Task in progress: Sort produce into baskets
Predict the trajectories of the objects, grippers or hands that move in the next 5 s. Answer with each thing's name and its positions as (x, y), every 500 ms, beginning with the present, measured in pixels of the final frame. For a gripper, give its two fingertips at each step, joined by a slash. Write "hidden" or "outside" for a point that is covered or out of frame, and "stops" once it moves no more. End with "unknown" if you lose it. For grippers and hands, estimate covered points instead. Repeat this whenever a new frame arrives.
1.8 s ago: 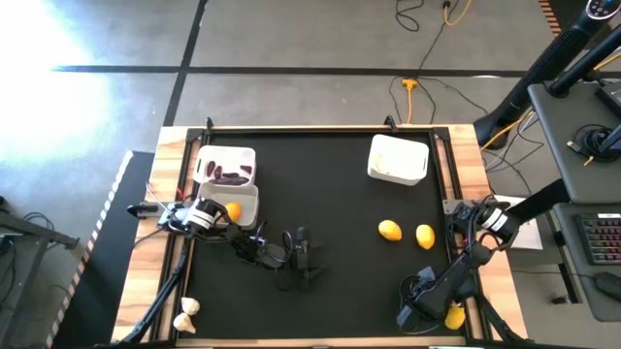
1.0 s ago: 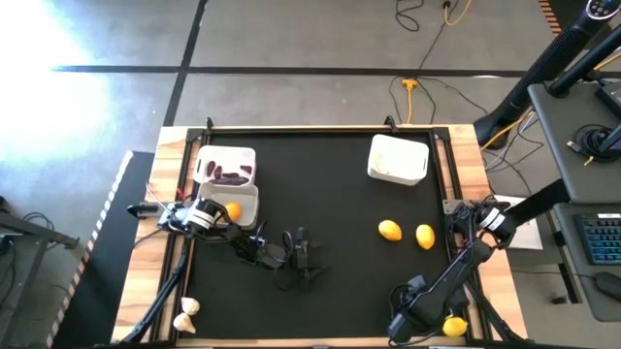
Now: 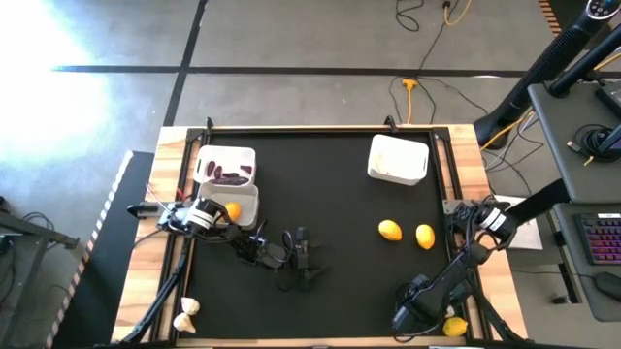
white garlic bulb: (447, 310) (447, 310) hidden hidden hidden hidden hidden hidden (409, 169) stops
left gripper: (323, 246)/(326, 269) (323, 246)/(326, 269) (321, 247)/(322, 271) (313, 248)/(311, 271) (304, 246)/(302, 267) (300, 243)/(299, 263) (279, 259)/(271, 275) (258, 274)/(244, 287) (232, 293)/(214, 300) (210, 311)/(197, 301) (201, 321)/(190, 297)
right gripper: (450, 303)/(445, 318) (447, 302)/(442, 317) (403, 266)/(403, 280) (385, 200)/(387, 215) (394, 159)/(396, 175) (398, 153)/(399, 174) (367, 175)/(366, 194) (336, 196)/(334, 213) (311, 213)/(308, 229) stops

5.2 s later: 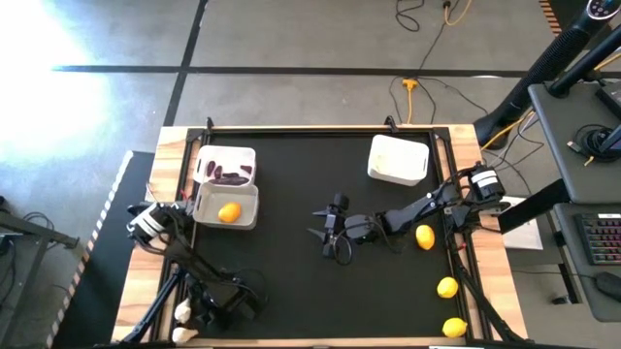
white garlic bulb: (183, 311) (184, 309) (184, 308) (184, 308) (217, 290) (305, 254) (328, 254) (329, 256) (331, 258) hidden hidden
left gripper: (197, 325)/(186, 298) (193, 322)/(184, 298) (189, 320)/(182, 298) (186, 318)/(181, 300) (218, 296)/(215, 287) (309, 249)/(310, 261) (329, 248)/(329, 260) (329, 250)/(329, 263) (330, 252)/(329, 266) (325, 248)/(325, 263) (319, 242)/(321, 259)
right gripper: (311, 213)/(308, 229) (311, 213)/(308, 229) (311, 213)/(308, 229) (311, 213)/(308, 229) (313, 214)/(309, 230) (323, 222)/(319, 239) (343, 236)/(341, 257) (336, 240)/(335, 261) (328, 244)/(329, 266) (330, 246)/(330, 265) (333, 246)/(334, 262)

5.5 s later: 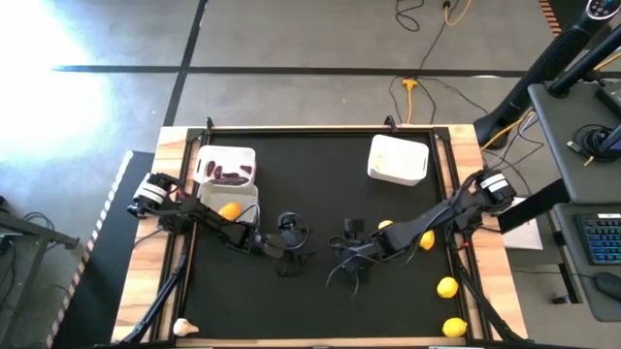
white garlic bulb: hidden hidden (357, 194) hidden hidden hidden (396, 164) stops
pinkish garlic bulb: (184, 328) (184, 328) (184, 328) (184, 328) (184, 328) (184, 328) (184, 328) hidden hidden hidden (256, 308)
left gripper: (312, 237)/(316, 254) (312, 237)/(316, 254) (312, 237)/(316, 254) (308, 241)/(311, 259) (302, 243)/(305, 263) (285, 246)/(280, 265) (229, 300)/(211, 304) (209, 318)/(191, 317) (199, 327)/(182, 324) (200, 325)/(190, 329) (238, 307)/(234, 322)
right gripper: (336, 246)/(337, 260) (345, 219)/(344, 233) (355, 192)/(352, 207) (388, 154)/(387, 169) (391, 155)/(390, 173) (373, 165)/(373, 188) (331, 231)/(335, 253) (315, 264)/(319, 287) (306, 289)/(308, 312) (299, 302)/(301, 327) (298, 301)/(300, 325)

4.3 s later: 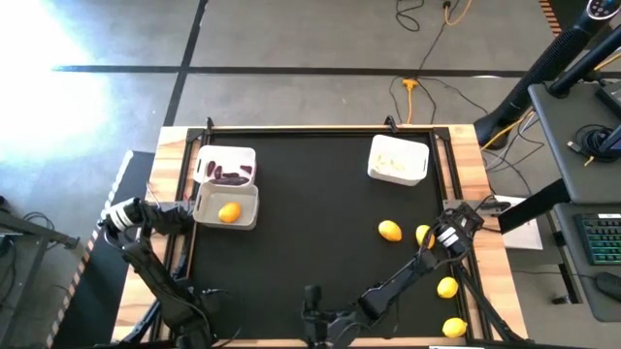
pinkish garlic bulb: hidden hidden (257, 308) (259, 305) (272, 291) (285, 271) hidden hidden hidden (332, 196) hidden
left gripper: (193, 333)/(178, 328) (217, 314)/(212, 327) (259, 300)/(256, 316) (261, 298)/(258, 314) (269, 285)/(277, 298) (275, 273)/(291, 286) (269, 270)/(284, 285) (263, 268)/(277, 285) (274, 257)/(286, 274) (286, 246)/(296, 265) (304, 243)/(310, 263)
right gripper: (300, 303)/(302, 328) (299, 301)/(301, 326) (298, 301)/(300, 325) (296, 300)/(299, 324) (295, 298)/(298, 321) (293, 290)/(296, 313) (289, 273)/(293, 292) (290, 251)/(294, 266) (313, 217)/(314, 232) (344, 180)/(343, 196) (383, 152)/(383, 169)

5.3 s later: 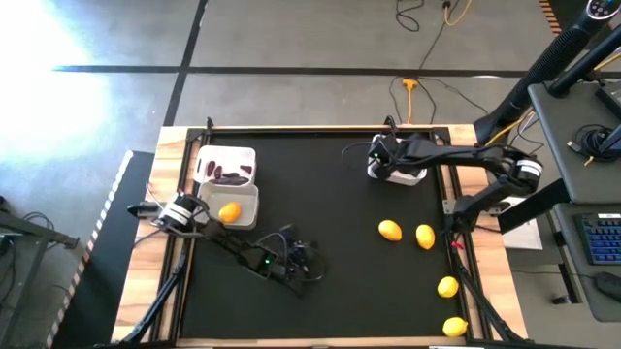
yellow lemon: (390, 230) (390, 230) (390, 230) (385, 234) (374, 244) (362, 255) (360, 254) (326, 219) (273, 184) (238, 195) hidden
left gripper: (316, 243)/(319, 264) (317, 237)/(323, 258) (323, 224)/(331, 247) (336, 224)/(342, 247) (349, 234)/(353, 257) (361, 243)/(364, 267) (364, 245)/(363, 263) (328, 210)/(330, 230) (272, 174)/(277, 194) (240, 185)/(243, 204) (242, 188)/(244, 210)
right gripper: (385, 150)/(385, 171) (386, 158)/(387, 179) (384, 207)/(391, 227) (379, 226)/(390, 242) (368, 237)/(379, 253) (356, 247)/(368, 263) (358, 242)/(370, 264) (367, 213)/(375, 234) (366, 178)/(367, 200) (363, 142)/(350, 154) (358, 133)/(343, 151)

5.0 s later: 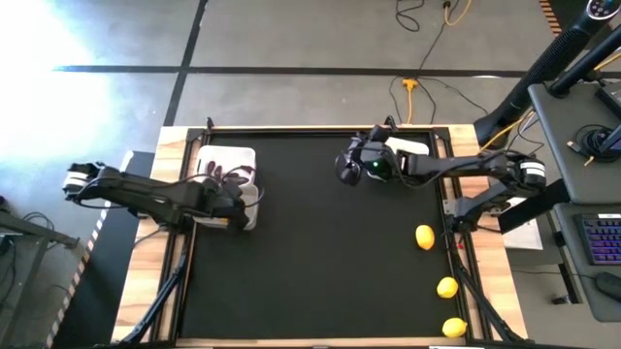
yellow lemon: (425, 237) (425, 237) (425, 237) (425, 237) (427, 239) (428, 242) (430, 245) (434, 243) (432, 243) (412, 242) (364, 240)
left gripper: (242, 188)/(244, 210) (254, 186)/(256, 211) (280, 184)/(278, 210) (300, 207)/(301, 231) (307, 213)/(308, 237) (314, 219)/(314, 243) (321, 225)/(321, 249) (322, 226)/(321, 250) (330, 225)/(329, 250) (333, 225)/(332, 249) (329, 226)/(327, 247)
right gripper: (358, 133)/(343, 151) (360, 152)/(355, 174) (388, 198)/(393, 219) (413, 226)/(420, 247) (418, 229)/(422, 250) (423, 232)/(423, 252) (428, 236)/(425, 255) (432, 234)/(429, 253) (431, 234)/(427, 252) (411, 233)/(408, 251) (365, 231)/(363, 250)

